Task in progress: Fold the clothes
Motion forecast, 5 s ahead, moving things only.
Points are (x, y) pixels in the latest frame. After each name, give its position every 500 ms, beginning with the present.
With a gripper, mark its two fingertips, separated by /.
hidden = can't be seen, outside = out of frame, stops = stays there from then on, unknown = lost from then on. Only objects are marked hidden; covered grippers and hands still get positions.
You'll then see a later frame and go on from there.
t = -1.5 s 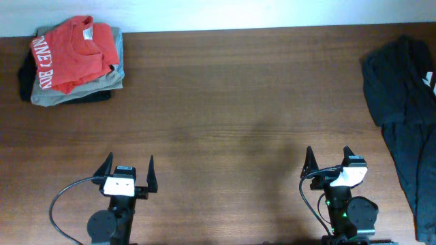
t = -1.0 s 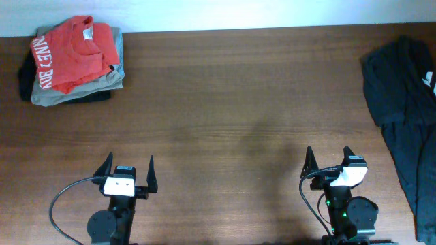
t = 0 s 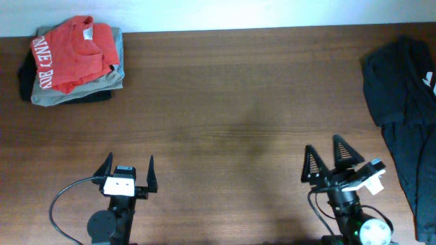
dark green Nike T-shirt: (411, 121) (411, 121) (411, 121) (411, 121) (411, 121) (391, 121) (289, 126) (228, 129) stops
robot's left gripper: (113, 155)/(150, 158) (113, 155)/(150, 158) (113, 155)/(150, 158) (113, 155)/(150, 158) (113, 155)/(150, 158) (113, 155)/(150, 158) (113, 155)/(150, 158) (113, 155)/(150, 158) (125, 148)/(163, 159) (137, 104)/(169, 113) (132, 153)/(157, 138)
robot's right gripper: (310, 144)/(336, 135) (372, 62)/(409, 75) (387, 102)/(408, 121) (388, 103)/(400, 115) (391, 103)/(399, 111) (356, 78)/(356, 78) (145, 137)/(147, 136) (244, 67)/(271, 73) (333, 83)/(357, 104) (353, 80)/(383, 104) (340, 100)/(379, 121)

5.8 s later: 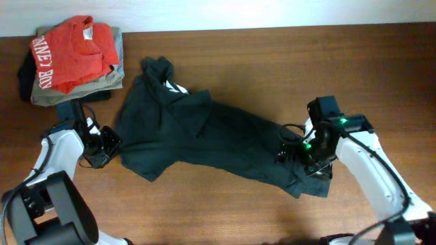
dark green Nike T-shirt: (208, 134) (206, 135) (206, 135) (219, 131) (232, 127) (235, 126) (235, 126) (237, 120) (226, 129) (209, 137) (249, 71)
robot's left gripper: (120, 149)/(120, 149) (119, 151)/(119, 151) (119, 151)/(119, 151) (119, 152)/(120, 151) (117, 152)/(117, 152) (117, 152)/(117, 152) (117, 152)/(117, 152) (117, 152)/(117, 152) (88, 112)/(88, 112) (47, 69)/(47, 69) outside
robot's right gripper: (276, 162)/(307, 173) (278, 185)/(308, 198) (286, 190)/(300, 196) (295, 185)/(295, 185) (368, 34)/(393, 50) (342, 109)/(374, 130) (305, 179)/(331, 200) (310, 192)/(312, 193) (370, 107)/(371, 107) (415, 48)/(416, 48) outside

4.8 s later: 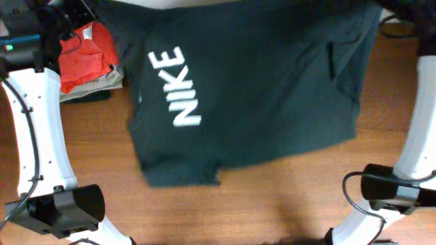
dark green Nike T-shirt: (242, 85) (259, 51) (255, 82) (252, 110) (252, 118) (253, 116) (253, 113) (253, 112) (253, 112) (245, 116) (243, 117)
robot's left gripper: outside (136, 49)/(136, 49) (130, 115)/(130, 115) (145, 184)/(145, 184) (146, 190)/(146, 190) (144, 149)/(144, 149) (162, 128)/(162, 128) (142, 129)/(162, 121) (169, 158)/(169, 158) (147, 159)/(147, 159) (120, 159)/(145, 142)
robot's right gripper: outside (395, 60)/(395, 61) (381, 110)/(381, 111) (385, 150)/(386, 150) (388, 168)/(389, 169) (371, 162)/(371, 163) (380, 134)/(380, 134) (364, 118)/(390, 142) (348, 144)/(348, 145) (344, 155)/(344, 155) (359, 137)/(373, 150)

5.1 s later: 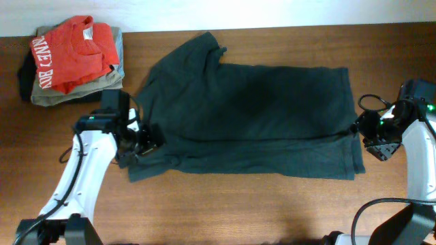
dark green Nike T-shirt: (243, 117) (243, 117) (243, 117) (243, 117) (243, 117) (240, 119) (227, 126) stops
robot's left gripper: (136, 158)/(164, 143) (162, 156)/(175, 149) (170, 144)/(170, 144) (186, 108)/(186, 108) (162, 131)/(178, 125) (163, 147)/(163, 147) (141, 162)/(141, 162) (130, 149)/(133, 147) (143, 178)/(144, 177) (129, 171)/(132, 168) (165, 49)/(196, 49)
robot's right gripper: (350, 131)/(367, 148) (343, 132)/(361, 147) (343, 131)/(362, 147) (343, 131)/(361, 146) (345, 133)/(358, 144) (324, 147)/(325, 148) (332, 158)/(332, 158) (320, 143)/(322, 144) (313, 170)/(313, 170) (351, 158)/(352, 159) (321, 106)/(347, 118)

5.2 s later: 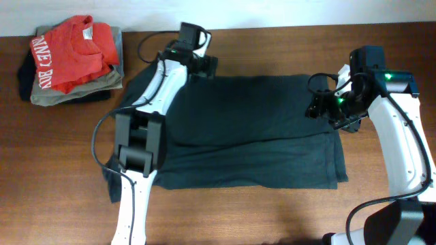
dark green Nike T-shirt: (225, 129) (225, 129) (225, 129) (225, 128) (225, 128) (225, 134) (226, 150) (226, 159) (224, 158) stops
robot's left gripper: (187, 56)/(212, 64) (193, 59)/(199, 61) (194, 59)/(197, 60) (195, 59)/(195, 59) (193, 59)/(193, 59) (167, 74)/(167, 74) (145, 117)/(146, 117) (146, 156)/(147, 156) (131, 132)/(164, 131) (140, 142)/(171, 140) (147, 147)/(159, 147)
robot's right gripper: (306, 113)/(330, 123) (315, 85)/(338, 92) (319, 69)/(333, 72) (320, 77)/(322, 77) (326, 84)/(326, 84) (342, 86)/(343, 86) (344, 113)/(344, 113) (344, 137)/(344, 137) (330, 134)/(364, 145) stops

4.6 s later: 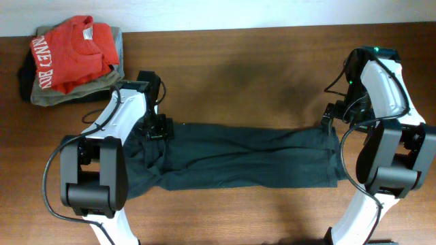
dark green Nike T-shirt: (222, 158) (222, 158) (222, 157) (222, 157) (217, 150) (209, 139) (208, 137) (240, 131) (240, 131) (233, 133) (211, 137)
robot's left gripper: (138, 142)/(167, 138) (146, 148)/(154, 147) (123, 158)/(123, 158) (135, 140)/(138, 139) (150, 159)/(150, 159) (130, 137)/(130, 137) (119, 128)/(119, 128) (119, 129)/(119, 129) (176, 129)/(176, 129) (148, 137)/(148, 137) (93, 144)/(121, 126)
robot's right gripper: (330, 134)/(364, 144) (328, 131)/(361, 142) (316, 128)/(348, 137) (314, 129)/(323, 132) (306, 152)/(306, 152) (325, 124)/(326, 124) (291, 131)/(291, 131) (326, 123)/(326, 123) (326, 117)/(326, 117) (324, 126)/(324, 126) (323, 109)/(349, 120)

